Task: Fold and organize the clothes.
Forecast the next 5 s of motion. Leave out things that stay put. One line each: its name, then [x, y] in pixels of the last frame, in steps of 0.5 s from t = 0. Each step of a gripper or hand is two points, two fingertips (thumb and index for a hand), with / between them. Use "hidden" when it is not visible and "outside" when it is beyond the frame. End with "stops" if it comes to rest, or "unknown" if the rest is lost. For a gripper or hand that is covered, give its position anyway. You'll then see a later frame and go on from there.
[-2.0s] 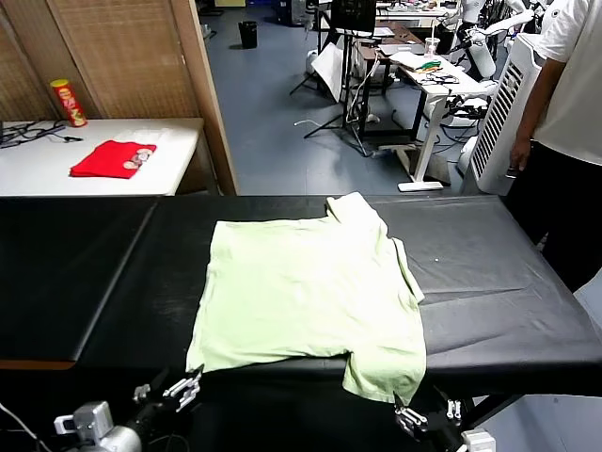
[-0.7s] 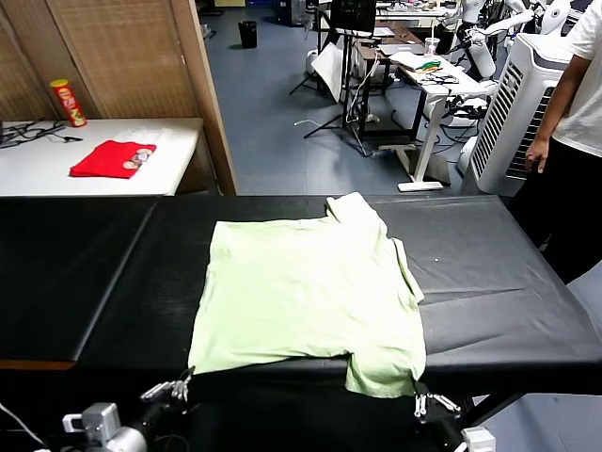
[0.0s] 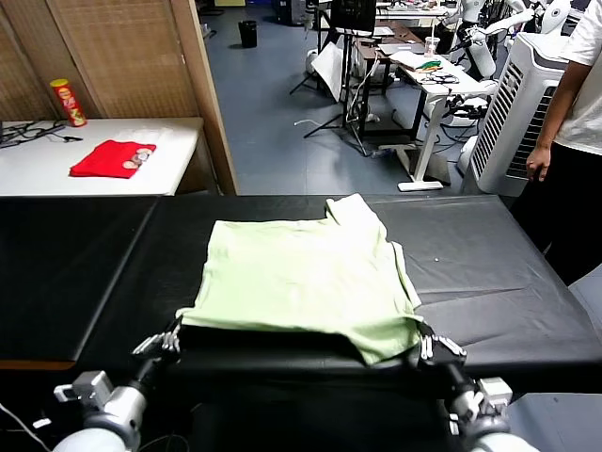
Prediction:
light green shirt: [311, 277] [307, 269] [306, 263] [306, 263] [306, 263] [306, 263] [307, 264] [305, 266] [299, 276] [291, 288] [286, 297]
robot's left gripper: [181, 319]/[184, 318] [188, 295]/[190, 294] [190, 285]/[193, 285] [175, 297]/[207, 296] [185, 312]/[215, 310] [200, 312]/[203, 312] [190, 312]/[209, 311] [194, 315]/[207, 313] [182, 320]/[186, 320] [164, 342]/[167, 342] [139, 350]/[169, 351]
robot's right gripper: [413, 303]/[410, 304] [394, 273]/[391, 273] [394, 263]/[387, 264] [414, 277]/[380, 283] [407, 296]/[383, 300] [395, 303]/[392, 303] [395, 303]/[392, 303] [395, 304]/[392, 304] [395, 317]/[393, 317] [393, 336]/[390, 337] [413, 339]/[379, 346]

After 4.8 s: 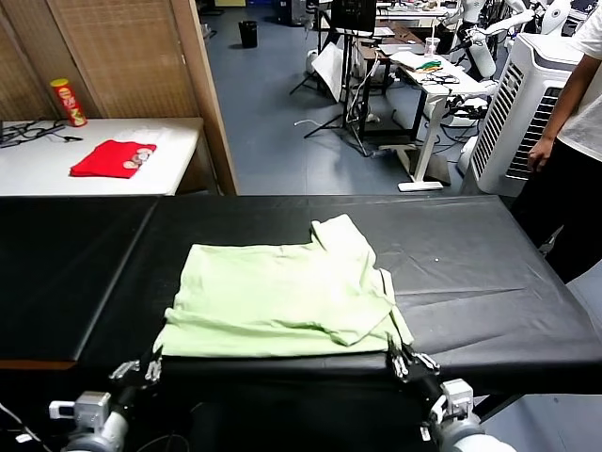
light green shirt: [286, 297] [286, 298] [286, 298] [286, 298] [286, 298] [286, 298] [285, 303] [284, 308] [284, 313] [283, 318] [283, 322]
robot's left gripper: [155, 350]/[165, 350] [136, 326]/[177, 326] [171, 251]/[204, 249] [187, 243]/[216, 240] [192, 248]/[215, 245] [206, 247]/[208, 247] [196, 242]/[198, 242] [174, 263]/[177, 263] [174, 281]/[177, 282] [173, 295]/[176, 295] [169, 314]/[179, 315]
robot's right gripper: [401, 343]/[384, 347] [414, 299]/[377, 307] [389, 221]/[358, 225] [369, 211]/[341, 214] [360, 220]/[341, 222] [351, 218]/[349, 218] [359, 213]/[357, 213] [381, 243]/[379, 244] [387, 278]/[384, 278] [389, 298]/[387, 299] [391, 311]/[383, 313]

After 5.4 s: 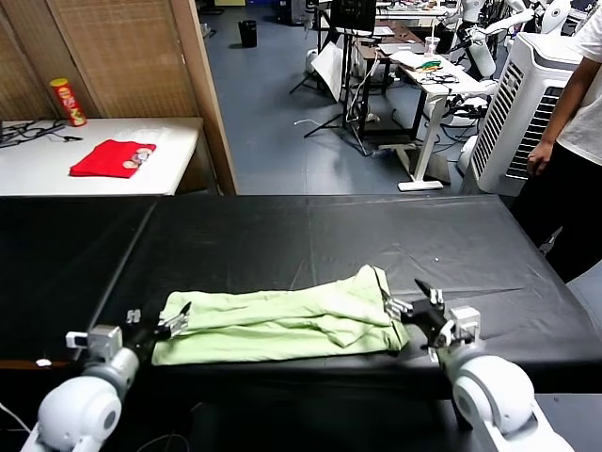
light green shirt: [283, 321] [281, 319] [279, 317] [277, 315] [274, 315] [276, 315] [276, 315] [236, 309] [200, 304] [204, 304] [219, 305]
robot's left gripper: [155, 304]/[191, 307] [165, 295]/[198, 294] [174, 298]/[188, 298] [175, 289]/[178, 289] [156, 281]/[181, 281] [155, 307]/[189, 304] [166, 318]/[184, 316] [155, 305]/[159, 305] [78, 271]/[83, 272] [179, 280]/[183, 281] [238, 292]/[241, 292]
robot's right gripper: [413, 278]/[378, 285] [388, 264]/[356, 270] [369, 269]/[358, 270] [377, 272]/[375, 272] [386, 273]/[364, 276] [399, 275]/[365, 279] [396, 275]/[362, 280] [399, 274]/[364, 278] [394, 277]/[359, 282] [404, 284]/[368, 288] [401, 290]/[366, 293]

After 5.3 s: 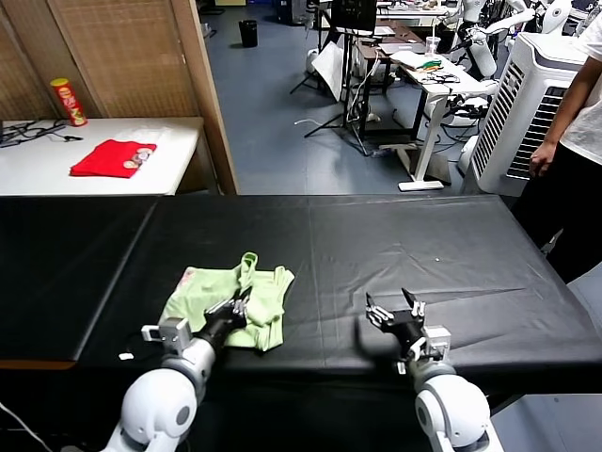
light green shirt: [228, 306] [228, 308] [228, 308] [228, 308] [228, 308] [228, 308] [228, 308] [201, 305] [137, 292] [110, 278] [152, 283]
red snack packet: hidden hidden hidden hidden hidden hidden [586, 94] [592, 100] [597, 105] [598, 99] [592, 94]
hand on the left: [543, 174]/[532, 176] [542, 174]/[532, 176] [555, 176]/[544, 178] [550, 164]/[541, 165] [554, 141]/[548, 147] [567, 114]/[563, 127] [581, 86]/[579, 108] [592, 92]/[591, 114] [591, 100]/[587, 123] [544, 117]/[536, 135] [515, 131]/[507, 139]
hand on the right: outside outside outside outside outside outside [594, 96]/[583, 114] [597, 99]/[588, 118] [598, 104]/[593, 118] [594, 95]/[589, 108] [592, 89]/[588, 102]
robot's left gripper: [248, 292]/[251, 292] [258, 295]/[268, 294] [218, 285]/[251, 284] [173, 291]/[209, 289] [168, 289]/[201, 285] [172, 295]/[197, 286] [179, 298]/[188, 291] [164, 298]/[166, 297] [90, 278]/[95, 278] [56, 245]/[61, 246] [159, 262]/[163, 262]
robot's right gripper: [400, 291]/[365, 295] [389, 289]/[355, 294] [337, 278]/[305, 290] [302, 265]/[272, 281] [310, 263]/[280, 278] [328, 262]/[294, 275] [330, 266]/[296, 279] [334, 269]/[300, 282] [333, 272]/[299, 285] [332, 275]/[298, 287] [342, 277]/[308, 289]

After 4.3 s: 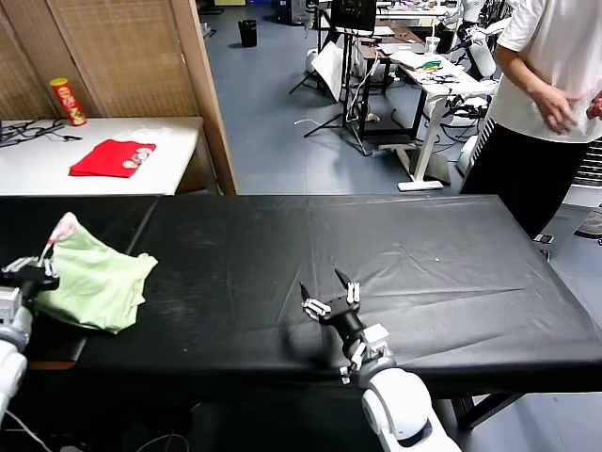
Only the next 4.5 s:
light green shirt: [93, 280] [135, 275] [177, 295] [194, 303] [194, 303] [222, 295] [261, 284] stops
red snack packet: [598, 104] [597, 92] [585, 96] [580, 97] [572, 99] [554, 113] [529, 140] [499, 184] [495, 200] [499, 199]
hand on the left: [579, 97]/[575, 124] [490, 147]/[479, 151] [553, 107]/[549, 122] [576, 90]/[574, 110] [568, 93]/[562, 111] [555, 107]/[543, 123] [536, 136]/[516, 149] [511, 187]/[486, 191] [509, 203]/[480, 204] [514, 202]/[484, 202]
hand on the right: [594, 101]/[589, 115] [594, 88]/[590, 99] [591, 90]/[586, 107] outside outside outside outside outside outside [583, 144]/[579, 151]
robot's left gripper: [44, 252]/[49, 252] [122, 255]/[127, 256] [210, 275]/[219, 276] [217, 280]/[254, 288] [181, 289]/[220, 294] [170, 294]/[210, 298] [168, 301]/[208, 303] [170, 323]/[210, 327] [151, 367]/[193, 369] unknown
robot's right gripper: [333, 272]/[299, 285] [337, 276]/[303, 288] [343, 280]/[309, 291] [310, 295]/[279, 300] [263, 297]/[237, 298] [261, 285]/[259, 285] [335, 256]/[325, 262] [386, 293]/[351, 308] [447, 369]/[403, 375] unknown

